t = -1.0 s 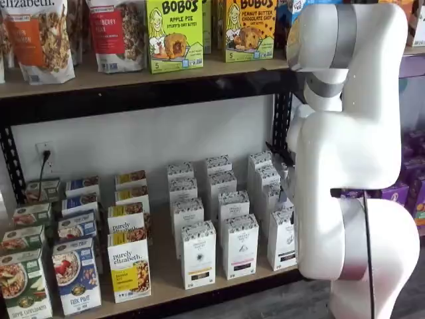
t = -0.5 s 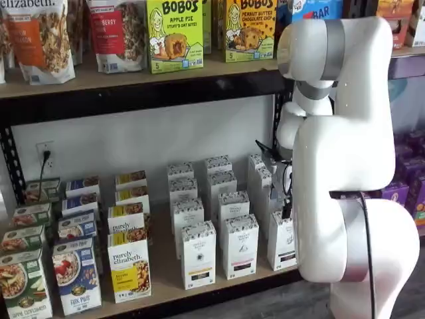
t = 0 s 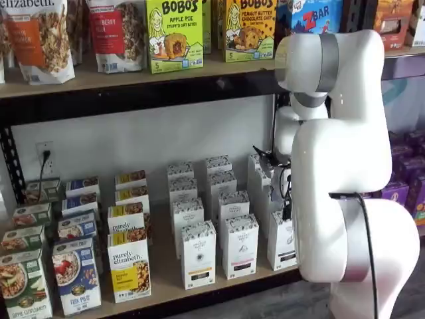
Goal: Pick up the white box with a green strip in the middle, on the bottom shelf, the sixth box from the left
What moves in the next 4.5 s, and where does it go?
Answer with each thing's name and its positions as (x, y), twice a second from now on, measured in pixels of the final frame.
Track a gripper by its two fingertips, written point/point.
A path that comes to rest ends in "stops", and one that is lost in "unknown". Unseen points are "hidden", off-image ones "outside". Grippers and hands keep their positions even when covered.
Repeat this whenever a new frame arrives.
robot gripper: (286, 221)/(282, 210) (286, 224)/(282, 213) (286, 228)/(281, 217) (287, 233)/(281, 222) (287, 235)/(282, 225) (287, 236)/(283, 229) (288, 236)/(284, 229) (289, 237)/(285, 230) (290, 237)/(286, 229) (292, 229)/(288, 222)

